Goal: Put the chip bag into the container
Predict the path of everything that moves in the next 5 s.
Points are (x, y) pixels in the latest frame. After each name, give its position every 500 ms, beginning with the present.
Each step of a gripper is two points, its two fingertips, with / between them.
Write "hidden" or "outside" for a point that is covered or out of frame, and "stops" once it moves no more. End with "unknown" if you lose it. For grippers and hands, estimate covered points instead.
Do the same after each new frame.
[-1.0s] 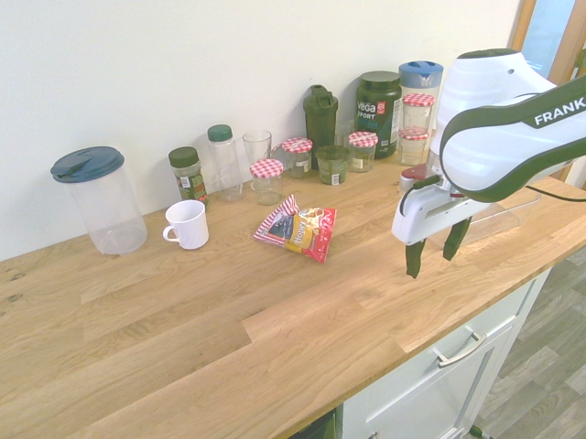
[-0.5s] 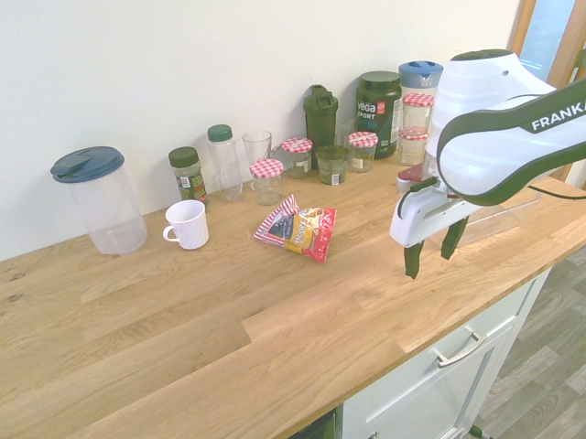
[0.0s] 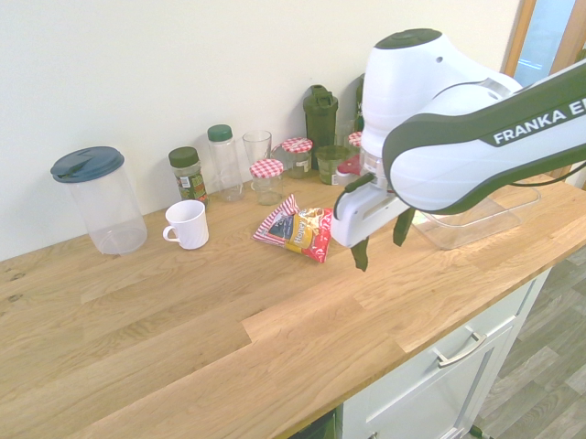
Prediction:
red and yellow chip bag: (298, 230) (298, 230) (298, 230) (298, 230) (298, 230) (299, 230) (302, 229) (307, 227) (314, 223) (354, 180) (422, 151)
robot gripper: (363, 270)/(398, 245) (311, 239)/(348, 213) (293, 223)/(327, 197) (279, 210)/(309, 184) (282, 224)/(308, 198) (285, 228)/(307, 205) (290, 230)/(306, 211) (298, 226)/(306, 215) (306, 217)/(310, 211) (347, 172)/(353, 167) (418, 142)/(423, 138)

